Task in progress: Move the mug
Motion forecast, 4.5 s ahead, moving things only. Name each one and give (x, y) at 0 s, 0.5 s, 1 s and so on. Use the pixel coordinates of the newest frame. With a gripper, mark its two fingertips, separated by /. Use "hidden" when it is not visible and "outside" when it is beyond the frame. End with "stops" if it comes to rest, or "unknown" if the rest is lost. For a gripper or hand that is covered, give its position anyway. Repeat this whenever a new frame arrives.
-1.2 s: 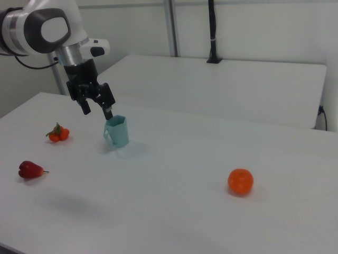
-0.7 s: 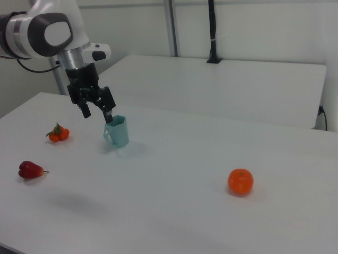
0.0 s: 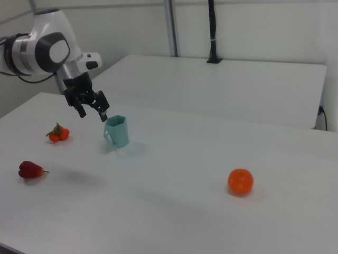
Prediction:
light blue mug: (117, 131) (117, 131) (117, 131) (124, 135) (131, 138) (136, 143) (132, 154) (127, 165) (125, 172) (125, 172)
gripper: (106, 120)/(86, 117) (112, 130)/(94, 127) (118, 143)/(103, 140) (115, 141)/(110, 140) (124, 139)/(120, 138) (129, 155)/(125, 154) (120, 178)/(116, 175) (121, 178)/(106, 171) (119, 133)/(100, 129) (108, 108)/(88, 103)

